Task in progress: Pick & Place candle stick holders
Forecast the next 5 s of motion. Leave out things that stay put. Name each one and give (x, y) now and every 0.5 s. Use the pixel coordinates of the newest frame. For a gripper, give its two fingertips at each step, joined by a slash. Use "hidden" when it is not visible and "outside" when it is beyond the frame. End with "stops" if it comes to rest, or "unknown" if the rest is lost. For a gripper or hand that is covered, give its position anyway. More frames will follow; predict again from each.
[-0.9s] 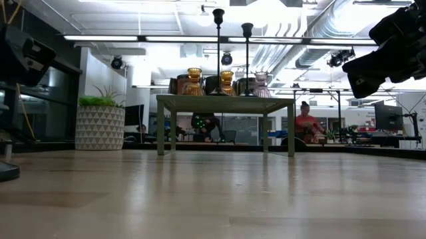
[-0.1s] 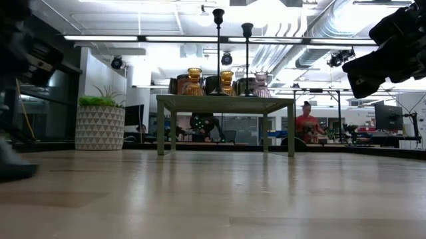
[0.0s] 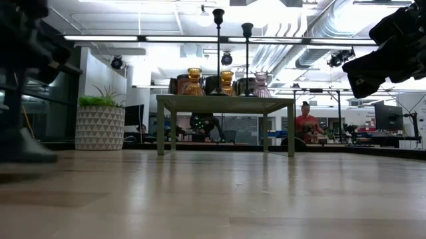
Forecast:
black candlestick holder: (16, 85) (131, 54) (170, 39) (174, 50) (178, 61) stops
robot's left gripper: (40, 46)/(37, 44) (144, 32)/(144, 32) (179, 26)/(180, 26) (184, 50)/(185, 50) (184, 60)/(184, 60) (184, 62)/(184, 62) (185, 63)/(186, 63) (184, 63)/(186, 63) (184, 64)/(187, 63) (181, 66)/(190, 64) (163, 57)/(178, 56)

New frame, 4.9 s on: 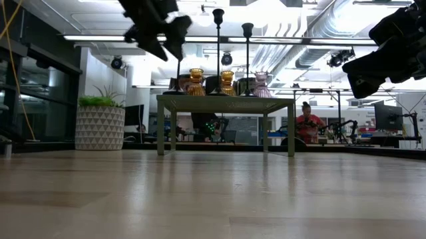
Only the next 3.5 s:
robot's left gripper: (170, 59)/(185, 58) (156, 62)/(167, 52) (139, 54)/(130, 35) (121, 51)/(110, 32) (108, 65)/(95, 50) stops

